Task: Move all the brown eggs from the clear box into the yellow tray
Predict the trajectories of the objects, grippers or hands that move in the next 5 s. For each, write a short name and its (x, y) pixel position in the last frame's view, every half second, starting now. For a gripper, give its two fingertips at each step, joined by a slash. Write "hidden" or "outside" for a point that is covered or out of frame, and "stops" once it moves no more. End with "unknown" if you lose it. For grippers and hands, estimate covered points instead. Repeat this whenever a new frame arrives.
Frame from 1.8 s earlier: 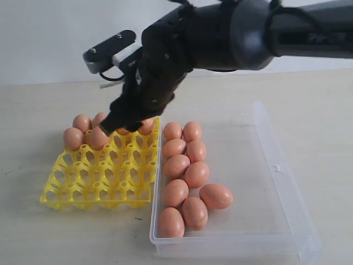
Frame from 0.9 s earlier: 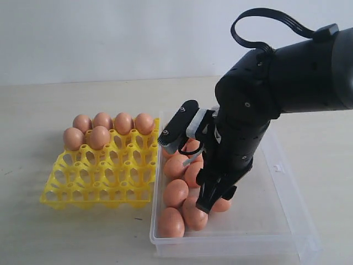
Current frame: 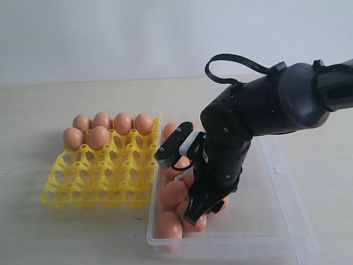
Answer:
brown egg: (215, 199) (174, 134) (145, 129) (122, 127) (120, 134) (120, 137) stops
brown egg: (196, 176) (196, 176) (196, 176) (196, 176) (196, 176) (196, 176) (196, 176) (198, 176) (202, 176) hidden (144, 117)
robot's right gripper: (203, 210)/(217, 188) (175, 154)/(193, 135) (109, 122)/(130, 111) (109, 141)/(135, 127) (134, 119)/(162, 103) (186, 147)/(219, 142) (184, 166)/(217, 168) (187, 178)/(214, 180) (188, 178)/(213, 176) (141, 111)/(162, 103) (137, 131)/(156, 121)

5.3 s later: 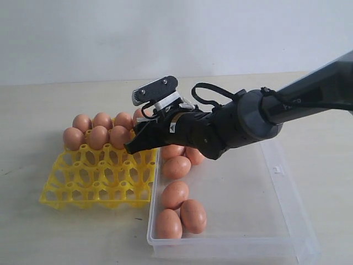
brown egg: (143, 119) (144, 136) (145, 137) (145, 137) (145, 137) (145, 137) (145, 137) (145, 137) (145, 137) hidden hidden
brown egg: (195, 152) (195, 152) (195, 152) (195, 152) (196, 152) (199, 152) (189, 148) (132, 126) (77, 109) (72, 127) (69, 139)
robot's right gripper: (137, 132)/(155, 122) (133, 127)/(158, 114) (164, 127)/(193, 114) (193, 136)/(225, 135) (187, 145)/(216, 149) (186, 150)/(210, 151) (188, 149)/(210, 149) (128, 87)/(151, 78) (67, 118)/(89, 104) (50, 148)/(72, 134) (51, 154)/(76, 138)

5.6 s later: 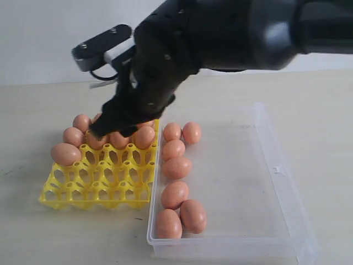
brown egg: (191, 132) (191, 132) (191, 132) (192, 133) (197, 133) hidden hidden hidden hidden hidden (90, 154)
robot's right gripper: (110, 128)/(137, 109) (195, 130)/(224, 126) (183, 119)/(209, 119) (182, 133)/(207, 131) (183, 132)/(204, 131) (168, 112)/(190, 109) (92, 125)/(116, 112) (73, 137)/(96, 124) (73, 144)/(96, 133) (70, 151)/(97, 137) (75, 129)/(105, 112)

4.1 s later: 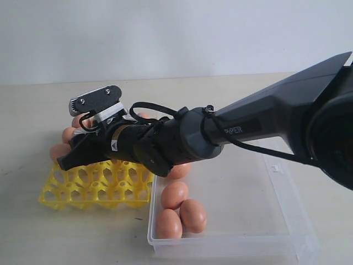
brown egg: (193, 216) (193, 216) (193, 216) (195, 216) (196, 216) (197, 216) (163, 168) (129, 121) hidden hidden (114, 154)
robot's right gripper: (73, 144)/(96, 133) (71, 155)/(101, 139) (88, 124)/(118, 108) (189, 183)/(220, 167) (183, 206)/(217, 194) (178, 217)/(210, 204) (180, 213)/(204, 201) (118, 114)/(141, 104) (95, 136)/(117, 125) (96, 143)/(118, 134) (107, 135)/(134, 123)

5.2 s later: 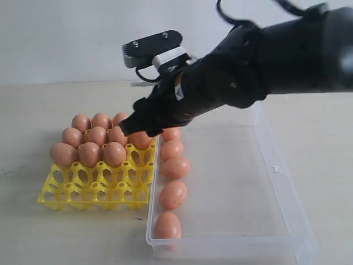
brown egg: (173, 195) (173, 195) (173, 196) (173, 194) (175, 188) (177, 183) (179, 173) hidden (137, 110) (135, 126) (133, 141)
robot's right gripper: (135, 123)/(162, 110) (178, 182)/(210, 176) (160, 186)/(190, 185) (161, 195)/(190, 194) (161, 194)/(188, 194) (163, 194)/(190, 193) (168, 166)/(197, 161) (142, 126)/(169, 117) (120, 130)/(144, 115) (123, 158)/(143, 140) (123, 148)/(143, 132)

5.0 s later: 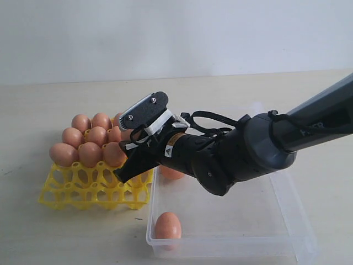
brown egg: (133, 141) (136, 146) (138, 150) (140, 152) stops
brown egg: (175, 168) (175, 168) (175, 168) (175, 168) (175, 168) (175, 168) (173, 166) (173, 166) (175, 166) (178, 166) (183, 165)
robot's right gripper: (123, 148)/(143, 132) (124, 150)/(144, 134) (122, 142)/(148, 122) (152, 142)/(178, 131) (170, 168)/(196, 169) (171, 157)/(196, 165) (168, 155)/(191, 166) (165, 155)/(188, 163) (163, 156)/(190, 165) (167, 160)/(192, 168) (171, 167)/(198, 168)

